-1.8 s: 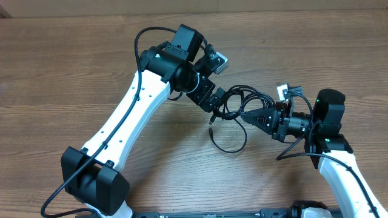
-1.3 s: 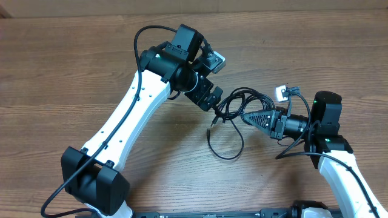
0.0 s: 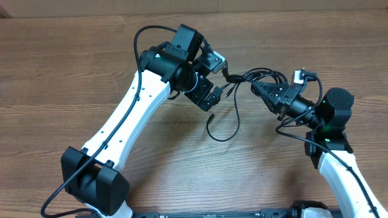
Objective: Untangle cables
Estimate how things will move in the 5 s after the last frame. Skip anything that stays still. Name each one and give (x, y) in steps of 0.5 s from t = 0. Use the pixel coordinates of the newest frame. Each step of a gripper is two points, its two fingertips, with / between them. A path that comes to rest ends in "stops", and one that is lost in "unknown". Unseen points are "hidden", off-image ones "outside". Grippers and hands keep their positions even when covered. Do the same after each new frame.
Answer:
tangled black cables: (249, 90) (251, 79) (251, 79) (261, 63) (273, 49) (272, 51) (266, 61) (266, 64) (264, 65) (253, 79) (244, 89)
robot's left gripper: (196, 83)/(218, 101) (196, 83)/(218, 101) (200, 73)/(223, 92) (216, 41)/(242, 58) (230, 32)/(256, 46) (234, 29)/(257, 46) (246, 45)/(250, 53) (246, 49)/(248, 54) (246, 52)/(246, 52) (242, 66)/(242, 67) (239, 77)/(239, 77)
robot's right gripper: (256, 86)/(256, 86) (260, 76)/(260, 76) (261, 74)/(261, 75) (274, 61)/(273, 62) (291, 48)/(291, 48) (283, 52)/(283, 52) (275, 58)/(275, 58) (273, 61)/(272, 61) (270, 63)/(270, 63) (265, 70)/(263, 73) (262, 72)/(258, 91)

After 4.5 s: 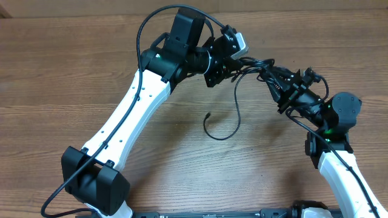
tangled black cables: (253, 79) (244, 89) (239, 97) (235, 108) (234, 113) stops
robot's left gripper: (242, 66)/(242, 67) (239, 77)/(239, 77) (236, 84)/(236, 84) (230, 87)/(230, 87) (218, 89)/(220, 91) (204, 74)/(221, 97) stops
robot's right gripper: (265, 70)/(263, 73) (262, 72)/(258, 91) (251, 91)/(262, 95) (247, 105)/(265, 96) (248, 109)/(268, 99) (247, 109)/(263, 105) (235, 108)/(251, 105) (233, 109)/(249, 106) (231, 110)/(244, 107) (232, 111)/(243, 108) (238, 110)/(239, 109)

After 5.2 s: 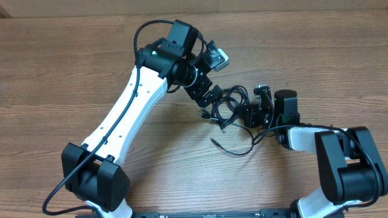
tangled black cables: (231, 112) (238, 108) (255, 93) (255, 95) (255, 97) (256, 100) (257, 99) stops
robot's left gripper: (203, 75)/(221, 97) (203, 75)/(221, 97) (203, 75)/(221, 97) (205, 72)/(222, 95) (222, 75)/(235, 98) (229, 79)/(242, 101) (227, 81)/(246, 95) (234, 92)/(254, 102) (244, 93)/(245, 93) (244, 90)/(253, 95) (233, 90)/(258, 102)
robot's right gripper: (238, 109)/(238, 109) (241, 100)/(241, 100) (259, 81)/(259, 81) stops

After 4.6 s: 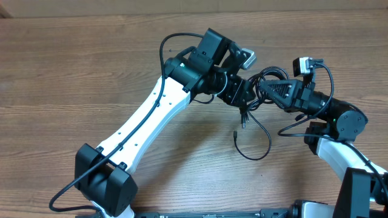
tangled black cables: (259, 100) (260, 100) (263, 99) (265, 97) (255, 96) (246, 96) (242, 99) (240, 101) (240, 101) (247, 104) (248, 102)
robot's left gripper: (240, 90)/(256, 99) (233, 90)/(257, 102) (240, 92)/(264, 102) (257, 97)/(257, 97) (244, 91)/(245, 91) (232, 87)/(232, 87) (231, 93)/(231, 93) (228, 95)/(229, 95) (229, 94)/(229, 94) (238, 95)/(238, 95) (238, 91)/(238, 92)
robot's right gripper: (262, 83)/(262, 83) (262, 83)/(262, 83) (263, 82)/(263, 82) (263, 81)/(263, 81) (266, 84)/(258, 85) (260, 86)/(256, 88) (259, 91)/(257, 85) (260, 90)/(259, 86) (260, 90)/(259, 86) (252, 93)/(252, 91) (251, 95)/(251, 95)

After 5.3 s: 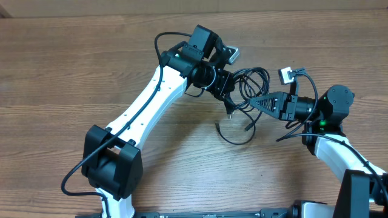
tangled black cables: (245, 98) (238, 94) (235, 96) (232, 99) (233, 101) (239, 100) (246, 100) (249, 105) (241, 106) (240, 108) (239, 112)
robot's left gripper: (232, 87)/(232, 87) (223, 83)/(223, 83) (226, 90)/(226, 90) (226, 94)/(226, 94) (219, 90)/(219, 90) (228, 92)/(229, 92) (234, 89)/(235, 89) (238, 92)/(238, 92) (224, 94)/(224, 94) (220, 94)/(221, 94) (222, 97)/(222, 97)
robot's right gripper: (250, 101)/(250, 101) (250, 104)/(249, 104) (252, 106)/(248, 98) (251, 104)/(249, 95) (250, 99)/(250, 92) (250, 99)/(251, 92) (248, 101)/(248, 97) (247, 99)/(247, 99) (246, 101)/(246, 101) (246, 104)/(246, 104) (250, 115)/(250, 115)

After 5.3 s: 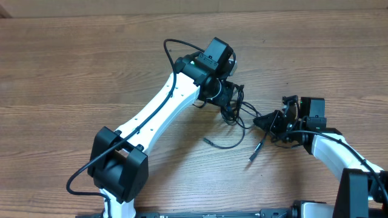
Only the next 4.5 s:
tangled black cables: (239, 116) (242, 113) (247, 103) (252, 99) (254, 93) (257, 90) (262, 104) (270, 110) (281, 106) (290, 102)
robot's left gripper: (223, 98)/(224, 98) (223, 98)/(223, 98) (228, 103)/(229, 103) (235, 111)/(235, 111) (238, 114)/(238, 114) (238, 114)/(238, 114) (242, 118)/(242, 118) stops
robot's right gripper: (257, 122)/(257, 122) (267, 116)/(267, 117) (273, 95)/(273, 95) (275, 80)/(276, 80) (271, 70)/(271, 70) (274, 64)/(274, 64) (284, 95)/(284, 95) (300, 106)/(300, 106) (322, 91)/(322, 91) (347, 84)/(347, 84)

